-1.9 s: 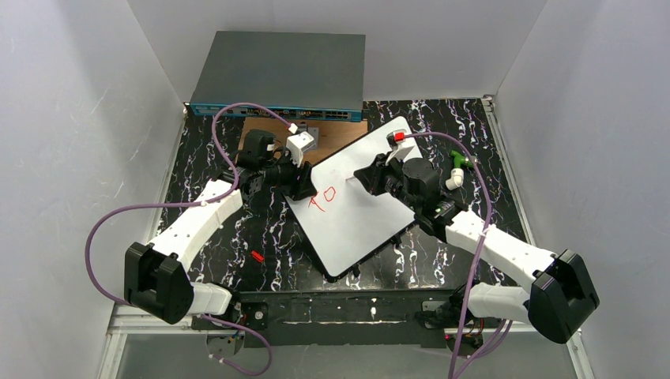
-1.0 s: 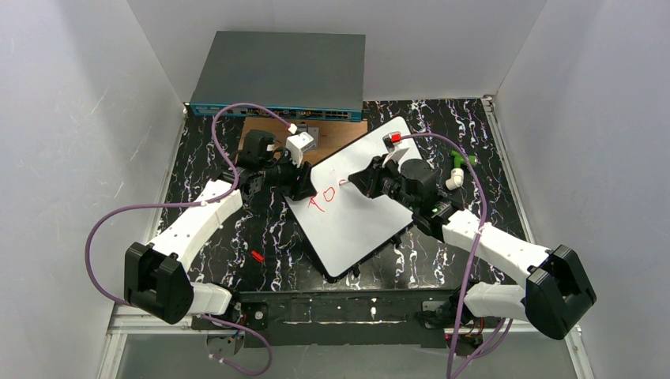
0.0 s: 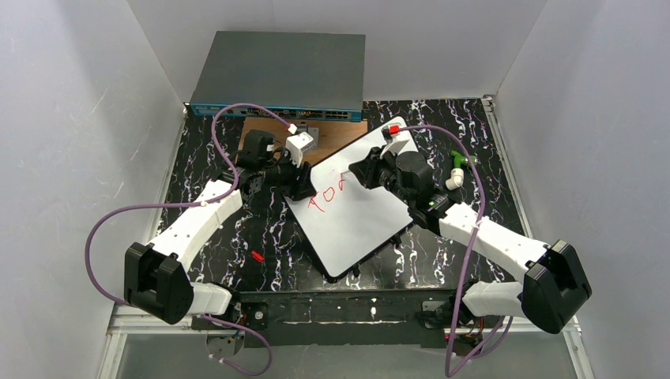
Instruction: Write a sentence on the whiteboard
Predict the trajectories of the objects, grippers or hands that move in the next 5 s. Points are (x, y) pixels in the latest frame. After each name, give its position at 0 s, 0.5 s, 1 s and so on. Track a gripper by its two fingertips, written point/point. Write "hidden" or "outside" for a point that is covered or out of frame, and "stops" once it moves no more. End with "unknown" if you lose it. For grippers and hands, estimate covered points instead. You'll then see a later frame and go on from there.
white marker with red tip: (353, 168) (351, 164) (355, 172) (357, 174) (363, 168) (368, 163) (370, 160) (367, 163) (369, 169) (371, 160) (374, 166)
robot's right gripper: (352, 164)/(355, 164) (350, 160)/(353, 160) (355, 169)/(358, 168) (358, 175)/(361, 175) (363, 169)/(366, 168) (371, 156)/(374, 155) (368, 157)/(370, 156) (364, 158)/(367, 158) (365, 167)/(368, 166) (371, 164)/(374, 164) (370, 156)/(373, 155)

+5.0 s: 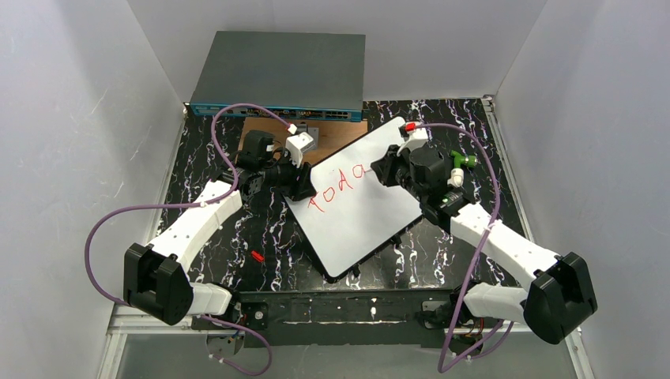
white marker with red tip: (374, 166) (377, 167) (380, 166) (382, 165) (384, 164) (387, 152) (388, 148) (388, 162) (385, 170) (388, 161) (401, 142)
robot's right gripper: (373, 164)/(376, 163) (377, 166)/(380, 166) (380, 149)/(384, 149) (379, 150)/(382, 150) (384, 161)/(387, 161) (387, 141)/(390, 141) (388, 150)/(391, 149) (390, 166)/(393, 166) (384, 169)/(387, 168) (393, 150)/(396, 150) (402, 135)/(406, 135)

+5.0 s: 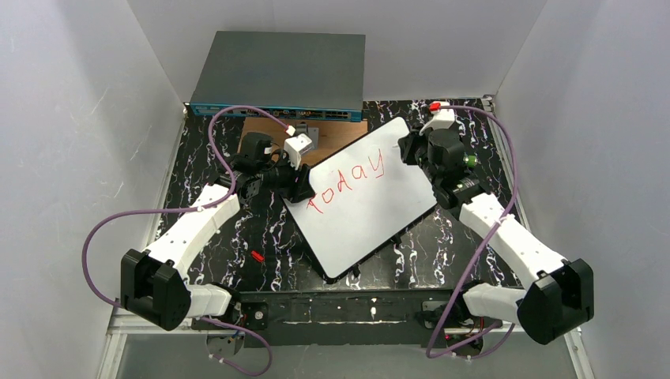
white marker with red tip: (401, 142) (398, 132) (395, 130) (394, 131) (394, 134) (396, 136) (401, 138) (406, 139) (410, 140) (409, 140) (405, 139)
robot's right gripper: (402, 139)/(405, 139) (398, 129)/(402, 129) (395, 126)/(398, 127) (394, 128)/(397, 129) (394, 132)/(397, 132) (399, 131)/(402, 131) (410, 135)/(413, 136) stops

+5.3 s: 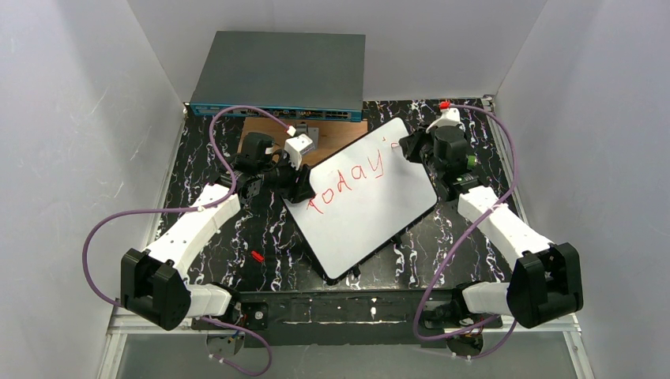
white marker with red tip: (402, 142) (404, 145) (407, 147) (410, 149) (410, 153) (406, 158) (405, 159) (413, 153) (392, 183) (370, 206) (359, 214)
robot's right gripper: (402, 139)/(405, 140) (404, 144)/(407, 144) (408, 145)/(411, 146) (410, 147)/(413, 148) (409, 151)/(412, 152) (404, 155)/(407, 156) (407, 155)/(410, 155) (412, 153)/(415, 153) (386, 189)/(388, 188) (361, 211)/(364, 209) (355, 212)/(357, 211)

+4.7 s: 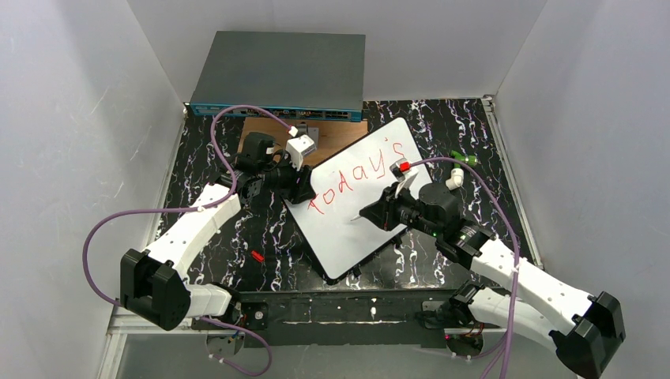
white marker with red tip: (363, 213) (357, 215) (355, 216) (352, 218) (350, 221) (347, 225) (347, 225) (347, 226) (349, 227) (353, 223) (351, 219)
robot's right gripper: (361, 211)/(363, 209) (355, 213)/(357, 211) (353, 213)/(355, 212) (350, 216)/(352, 215) (345, 221)/(347, 219) (344, 221)/(346, 220) (344, 221)/(347, 220) (346, 224)/(348, 222) (350, 225)/(352, 223) (351, 216)/(353, 214) (349, 215)/(351, 213)

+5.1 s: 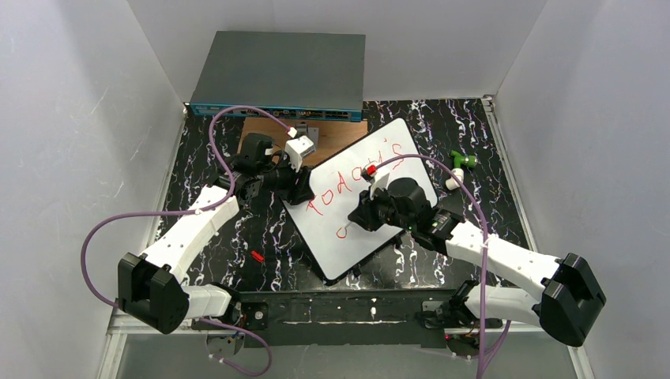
white marker with red tip: (351, 219) (349, 218) (351, 219) (357, 217) (367, 206) (385, 198) (380, 200) (374, 197) (369, 195) (366, 198) (373, 205)
robot's right gripper: (350, 215)/(352, 213) (347, 214)/(349, 213) (348, 215)/(350, 213) (353, 215)/(356, 214) (360, 214)/(363, 212) (372, 202)/(374, 200) (384, 196)/(387, 195) (376, 196)/(379, 195) (372, 193)/(375, 192) (365, 192)/(368, 190) (367, 200)/(370, 199)

